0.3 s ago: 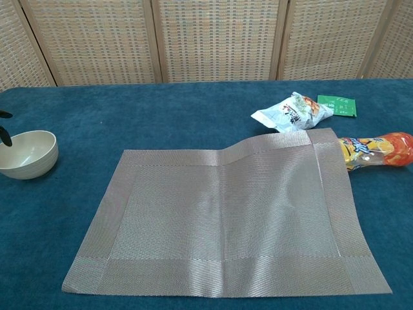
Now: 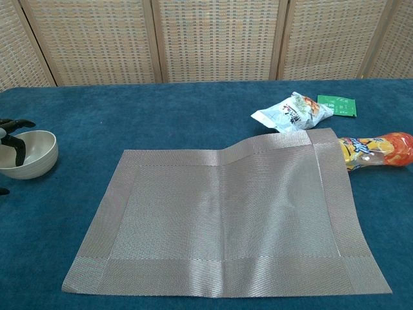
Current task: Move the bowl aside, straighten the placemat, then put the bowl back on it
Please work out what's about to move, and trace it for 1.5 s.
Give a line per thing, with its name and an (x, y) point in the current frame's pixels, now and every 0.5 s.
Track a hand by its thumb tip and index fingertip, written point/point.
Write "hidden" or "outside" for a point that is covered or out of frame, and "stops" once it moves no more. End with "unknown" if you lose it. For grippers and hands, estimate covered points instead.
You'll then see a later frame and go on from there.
cream bowl: (26, 155) (24, 149) (56, 132) (149, 167)
left robot hand: (8, 192)/(19, 165) (18, 179)/(9, 169) (52, 164)/(41, 153) (138, 200)/(131, 190)

